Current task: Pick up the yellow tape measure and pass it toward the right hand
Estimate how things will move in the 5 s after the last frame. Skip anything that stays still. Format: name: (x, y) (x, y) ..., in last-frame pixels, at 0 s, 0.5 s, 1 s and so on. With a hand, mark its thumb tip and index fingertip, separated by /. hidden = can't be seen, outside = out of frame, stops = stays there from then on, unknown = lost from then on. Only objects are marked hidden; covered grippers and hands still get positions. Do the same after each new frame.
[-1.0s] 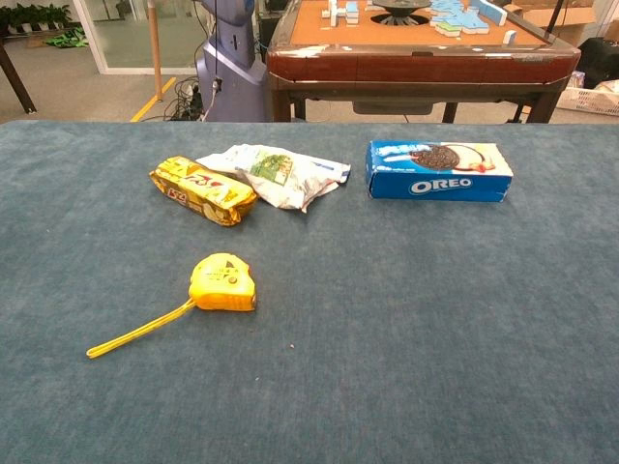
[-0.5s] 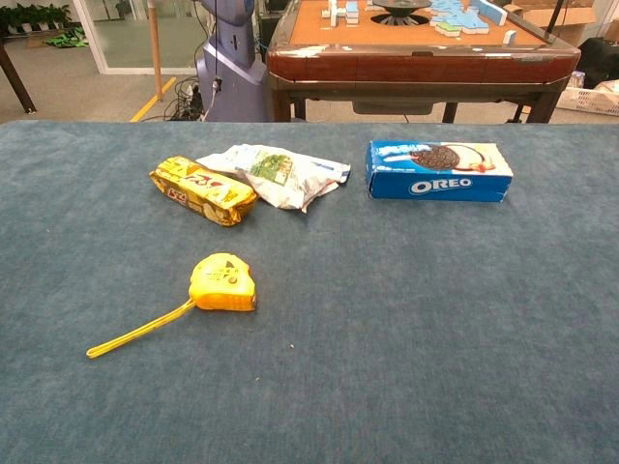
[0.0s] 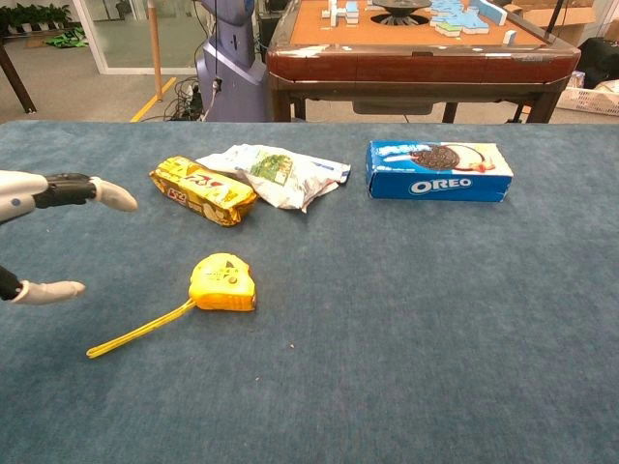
yellow tape measure: (221, 284) (221, 284) (221, 284) (221, 284) (223, 282) (225, 280) (227, 274) (222, 236) (219, 163) (231, 110) (235, 93)
left robot hand: (84, 288)/(135, 207) (150, 294)/(190, 228) (193, 303)/(218, 243) (205, 305)/(223, 249) (212, 304)/(221, 251) (219, 301)/(225, 250) (224, 296)/(227, 246) (220, 255)/(218, 209) (215, 178)/(209, 137) (225, 122)/(215, 88) (227, 103)/(216, 72)
right robot hand: outside outside outside outside outside outside outside outside (545, 21)/(536, 1) (357, 70)/(339, 9) (275, 79)/(263, 22)

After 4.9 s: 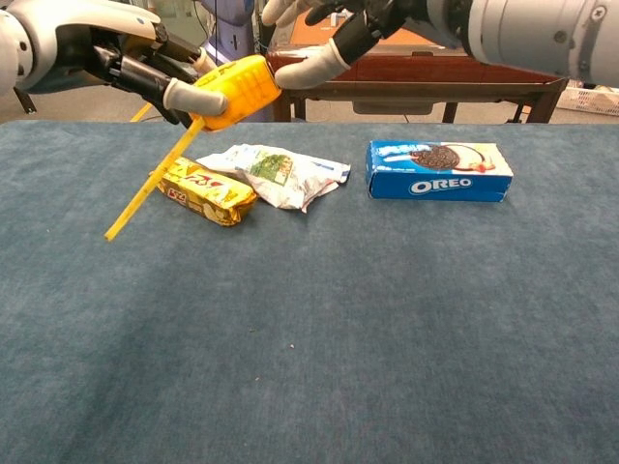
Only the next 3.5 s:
yellow tape measure: (235, 93) (236, 94) (230, 95) (218, 95) (216, 95) (210, 95) (195, 115) (156, 171)
left robot hand: (226, 103)/(216, 72) (228, 103)/(218, 72) (223, 103)/(210, 77) (211, 102)/(199, 78) (208, 102)/(196, 78) (202, 102)/(192, 79) (184, 126)/(178, 102) (143, 182)/(144, 157)
right robot hand: (277, 78)/(265, 21) (266, 82)/(257, 27) (268, 75)/(263, 27) (281, 53)/(277, 16) (284, 48)/(290, 32) (284, 39)/(292, 28) (313, 27)/(321, 15) (380, 12)/(388, 0)

